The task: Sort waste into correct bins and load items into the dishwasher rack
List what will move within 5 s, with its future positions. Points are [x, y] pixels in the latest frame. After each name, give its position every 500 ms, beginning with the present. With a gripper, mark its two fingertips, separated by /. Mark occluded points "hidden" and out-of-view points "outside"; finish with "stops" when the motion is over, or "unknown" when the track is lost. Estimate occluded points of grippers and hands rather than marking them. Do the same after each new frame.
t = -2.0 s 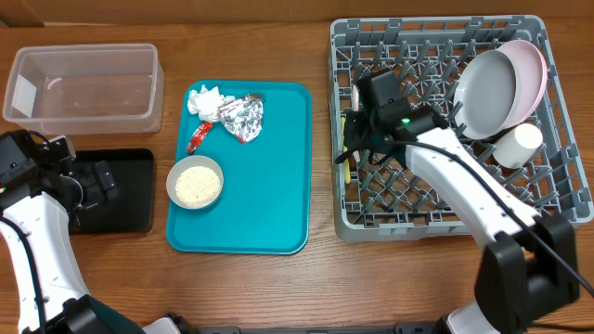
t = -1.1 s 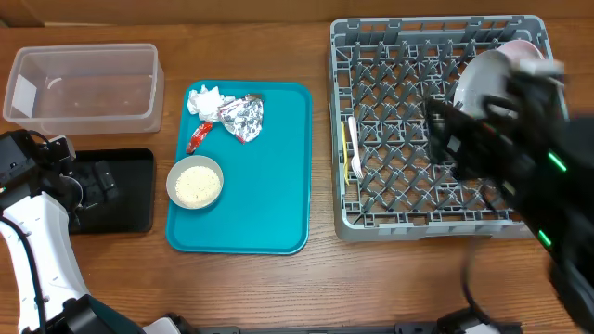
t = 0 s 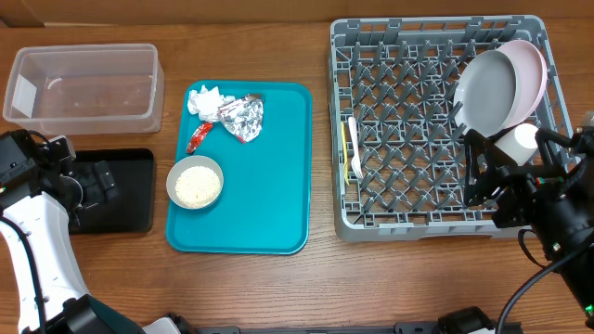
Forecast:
robot's left gripper: [65, 203]/[112, 183] [65, 203]/[112, 183] [138, 196]/[168, 169] [138, 176]/[184, 159] [196, 173]/[235, 170] [213, 173]/[237, 172] [217, 182]/[230, 180] [213, 179]/[229, 176] [214, 178]/[227, 176] [220, 182]/[220, 182] [222, 184]/[222, 184]

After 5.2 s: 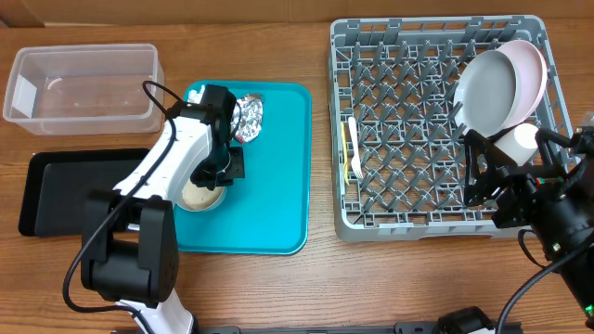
small grey bowl: [199, 185] [194, 168] [144, 182] [110, 190] [105, 173] [105, 174] [104, 180] [102, 183] [97, 182] [99, 181] [110, 178]
white rice: [200, 188] [196, 173] [143, 186] [107, 197] [106, 186] [110, 200] [112, 207] [113, 211] [112, 209] stops
robot's left gripper: [226, 183]/[226, 183] [222, 162]/[222, 162] [167, 170]/[168, 169] [128, 178]/[128, 178] [121, 167]/[121, 167] [113, 171]/[113, 171] [112, 176]/[112, 176] [105, 187]/[105, 187] [100, 184]/[100, 184] [98, 185]/[98, 184] [115, 181]/[115, 181]

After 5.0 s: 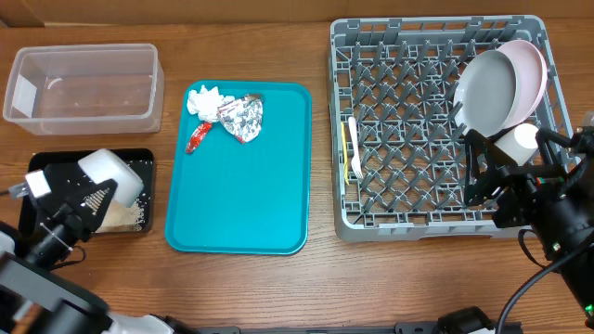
small grey bowl: [110, 178] [122, 142] [54, 76] [189, 128] [267, 142] [333, 94] [375, 68] [387, 74] [399, 80] [403, 84] [405, 88]
robot's left gripper: [115, 181]/[115, 181] [184, 188]/[184, 188] [94, 85]/[95, 85] [245, 136]/[245, 136] [279, 163]/[279, 163] [347, 81]/[347, 82] [394, 78]/[394, 78] [396, 82]/[396, 82] [403, 77]/[403, 77] [403, 76]/[403, 76] [406, 87]/[407, 87]

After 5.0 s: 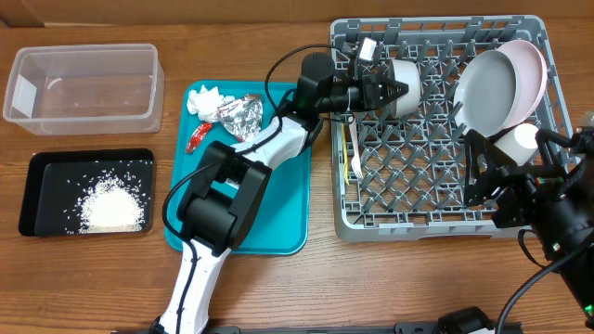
small grey bowl: [405, 88] [401, 94] [396, 91] [383, 97] [376, 99] stops
crumpled foil wrapper: [241, 118] [241, 118] [241, 118] [241, 118] [241, 118] [241, 118] [241, 118] [241, 118] [254, 111] [176, 73] [137, 91]
robot's left gripper: [406, 87]/[407, 87] [399, 83]/[400, 82] [393, 86]/[398, 85] [373, 79]/[378, 76] [350, 57]/[353, 57] [257, 69]/[280, 62] [222, 105]/[260, 104] [239, 121]/[273, 122] [259, 134]/[259, 134] [186, 83]/[186, 83] [124, 81]/[146, 70]

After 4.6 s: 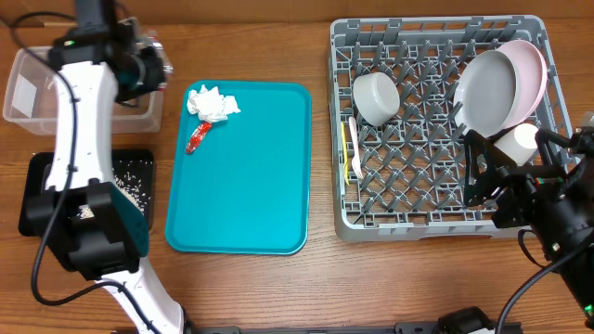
crumpled foil wrapper: [154, 63] [133, 97] [132, 96] [132, 96] [132, 96] [132, 96] [128, 92] stops
crumpled white napkin: [212, 103] [212, 103] [212, 103] [214, 105] [178, 108] [121, 112] [106, 112] stops
red sauce packet: [199, 137] [199, 137] [199, 137] [198, 138] [198, 139] [198, 139] [198, 139] [198, 139] [198, 144] [198, 149] [185, 143]
robot's left gripper: [158, 82]/[159, 81] [131, 77]/[156, 67] [215, 97]/[244, 99] [209, 110]/[224, 111] [207, 68]/[208, 68] [100, 88]/[135, 75] [183, 92]/[218, 95] [178, 140]/[210, 145] [188, 142]/[208, 145] [199, 149]/[204, 150] [197, 134]/[197, 134]

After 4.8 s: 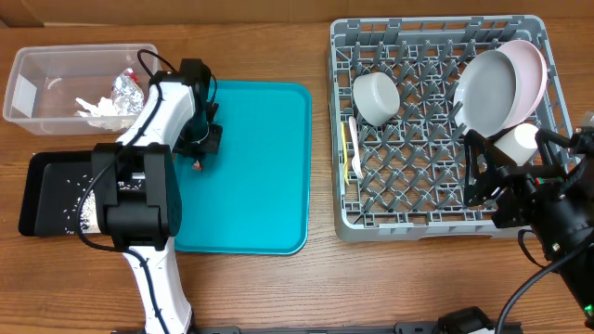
red sauce packet: [198, 152] [166, 129] [134, 107] [125, 103] stops
robot's left gripper: [200, 157]/[200, 157] [175, 86]/[176, 86] [101, 89]/[146, 77] [88, 65]/[152, 59] [91, 139]/[168, 139] [94, 139]/[170, 138] [101, 132]/[174, 132] stops
robot's right gripper: [466, 140]/[537, 135] [466, 140]/[537, 135] [467, 140]/[537, 135] [466, 140]/[537, 135] [466, 140]/[537, 135] [467, 140]/[537, 135] [489, 134]/[561, 142] [454, 179]/[509, 184] [429, 190]/[476, 192] stops

